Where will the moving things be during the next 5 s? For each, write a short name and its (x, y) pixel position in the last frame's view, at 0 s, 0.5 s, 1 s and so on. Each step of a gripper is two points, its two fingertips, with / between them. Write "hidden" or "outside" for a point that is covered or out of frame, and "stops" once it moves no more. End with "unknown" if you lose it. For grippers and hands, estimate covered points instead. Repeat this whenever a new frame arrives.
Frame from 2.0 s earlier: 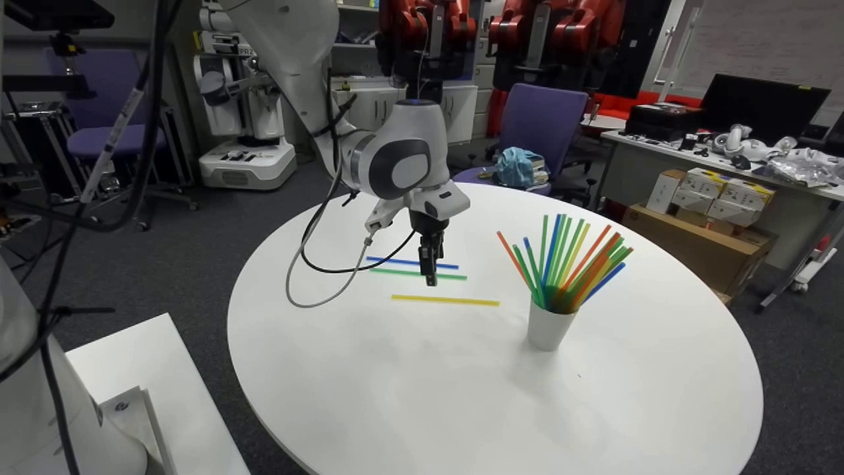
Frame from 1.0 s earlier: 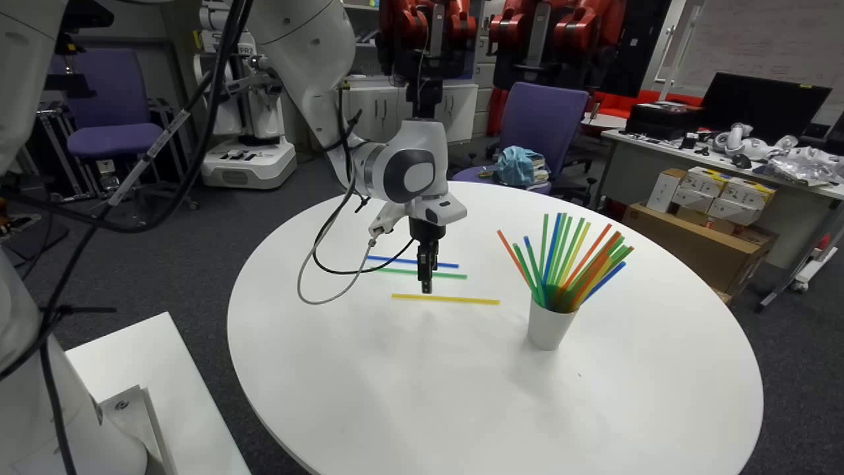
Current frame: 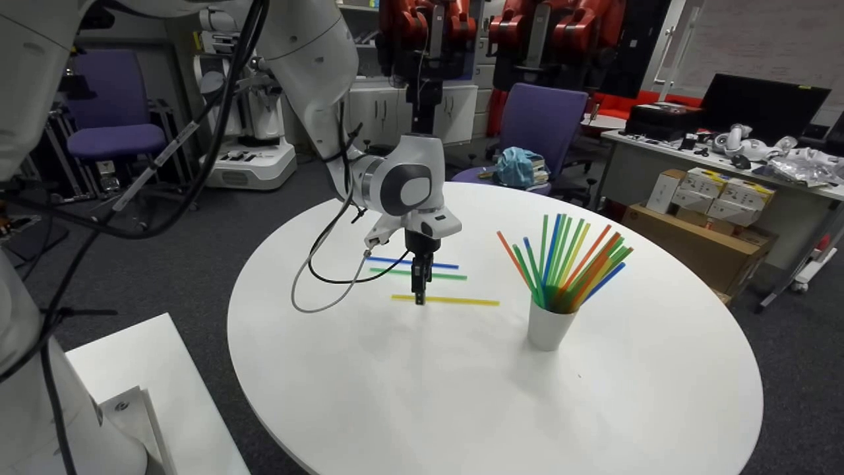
yellow straw: (446, 300) (446, 300) (446, 300) (449, 294) (467, 269) (484, 244) (503, 216) (522, 184) (534, 173) (534, 199) (533, 232)
gripper: (422, 303)/(427, 281) (420, 299)/(427, 276) (418, 304)/(425, 282) (420, 302)/(423, 292) (425, 296)/(425, 296) (456, 256)/(457, 256) (477, 206)/(477, 206) (501, 171)/(501, 171) (516, 139)/(517, 138) (522, 174)/(522, 174) (530, 198)/(530, 198)

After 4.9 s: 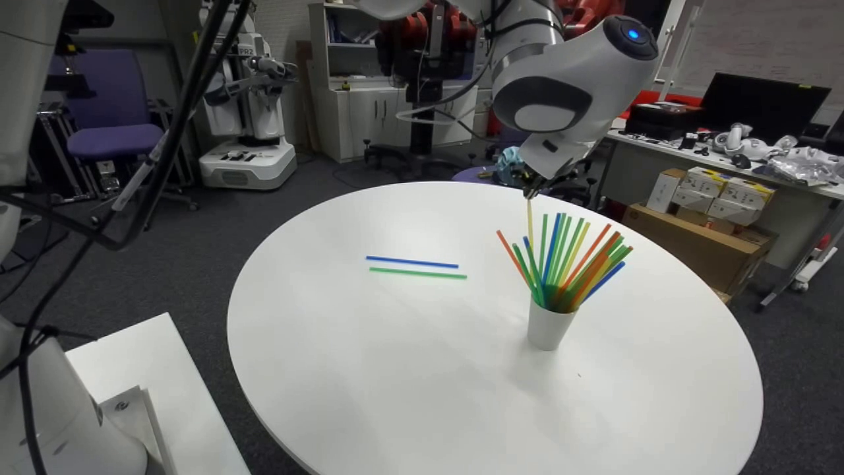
yellow straw: (531, 231) (540, 239) (552, 243) (565, 245) (578, 246) (577, 261) (567, 269) (554, 271) (540, 272) (526, 273) (526, 273)
gripper: (528, 199)/(529, 199) (540, 199)/(540, 199) (553, 209)/(553, 209) (559, 211)/(560, 211) (579, 193)/(580, 193) (591, 194)/(592, 194) (571, 203)/(572, 203) (560, 211)/(561, 211) (561, 221)/(562, 221) (552, 228)/(574, 230) (537, 225)/(584, 226)

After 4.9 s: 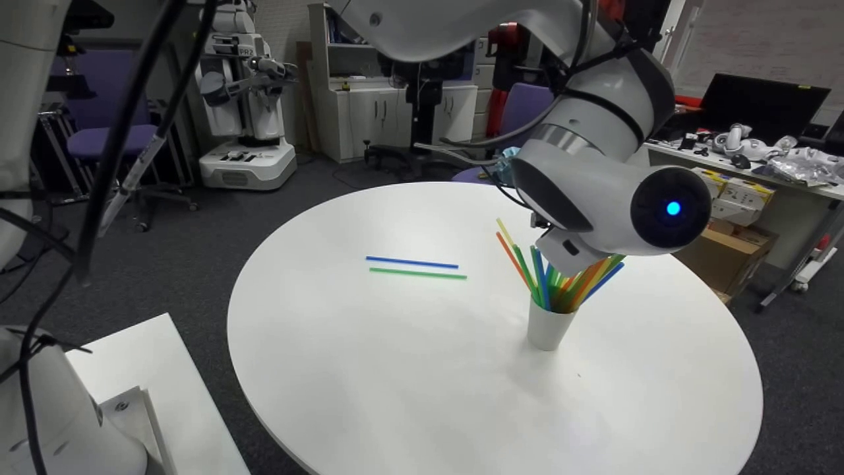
gripper: (542, 227)/(583, 229) (529, 199)/(575, 187) (485, 158)/(515, 134) (435, 192)/(452, 168) (424, 241)/(431, 218) (422, 270)/(429, 246) (418, 286)/(424, 262) (421, 288)/(426, 264) (430, 282)/(433, 259) (426, 287)/(429, 264) (427, 289)/(428, 275)

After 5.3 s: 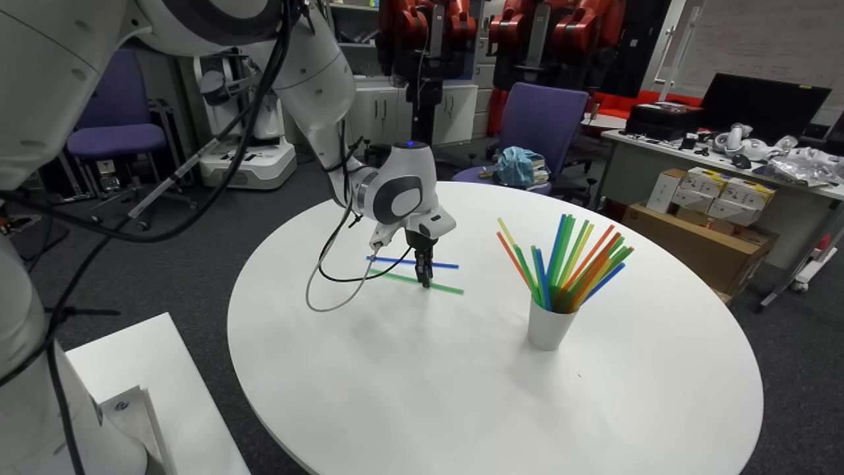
green straw: (415, 281) (439, 268) (462, 255) (504, 202) (546, 150) (578, 120) (588, 138) (599, 148) (590, 169) (578, 193) (574, 184)
gripper: (427, 287)/(429, 277) (431, 281)/(432, 281) (472, 258)/(472, 257) (515, 201)/(515, 201) (561, 144)/(561, 144) (587, 111)/(586, 111) (595, 124)/(595, 124) (610, 131)/(609, 131) (598, 146)/(598, 146) (584, 172)/(583, 172) (576, 184)/(576, 184)

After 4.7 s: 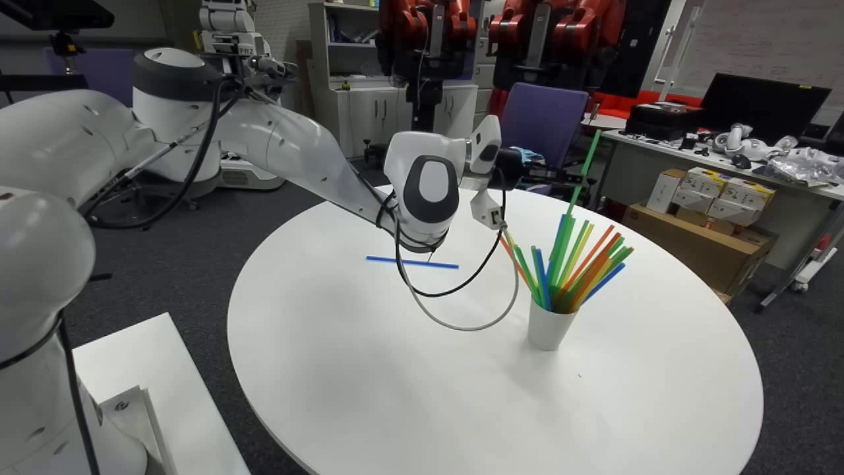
green straw: (574, 201) (574, 175) (573, 162) (576, 207) (579, 218) (580, 228) (577, 252) (574, 273) stops
gripper: (580, 178)/(580, 178) (577, 167)/(577, 167) (577, 133)/(576, 133) (578, 203)/(577, 203) (589, 206)/(588, 206) (588, 205)/(587, 204) (591, 209)/(579, 200) (584, 215)/(568, 196) (566, 198)/(560, 172) (530, 205)/(531, 179) (487, 220)/(489, 195)

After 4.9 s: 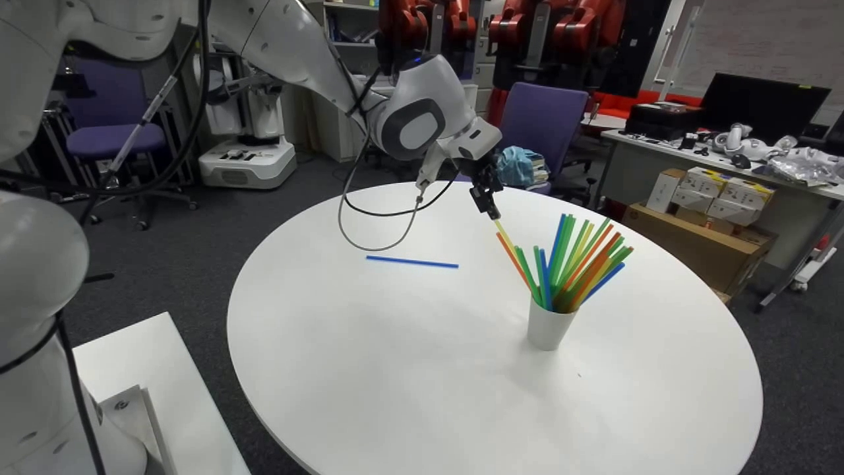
blue straw: (413, 263) (413, 263) (413, 263) (413, 263) (413, 263) (413, 263) (413, 263) (413, 263) (413, 263) (412, 263) (453, 243)
gripper: (499, 217)/(501, 191) (455, 226)/(459, 200) (425, 254)/(430, 231) (418, 262)/(424, 240) (401, 261)/(407, 241) (395, 273)/(400, 253) (392, 277)/(398, 257) (392, 278)/(400, 258) (393, 279)/(401, 259) (397, 275)/(402, 261) (408, 265)/(409, 263)

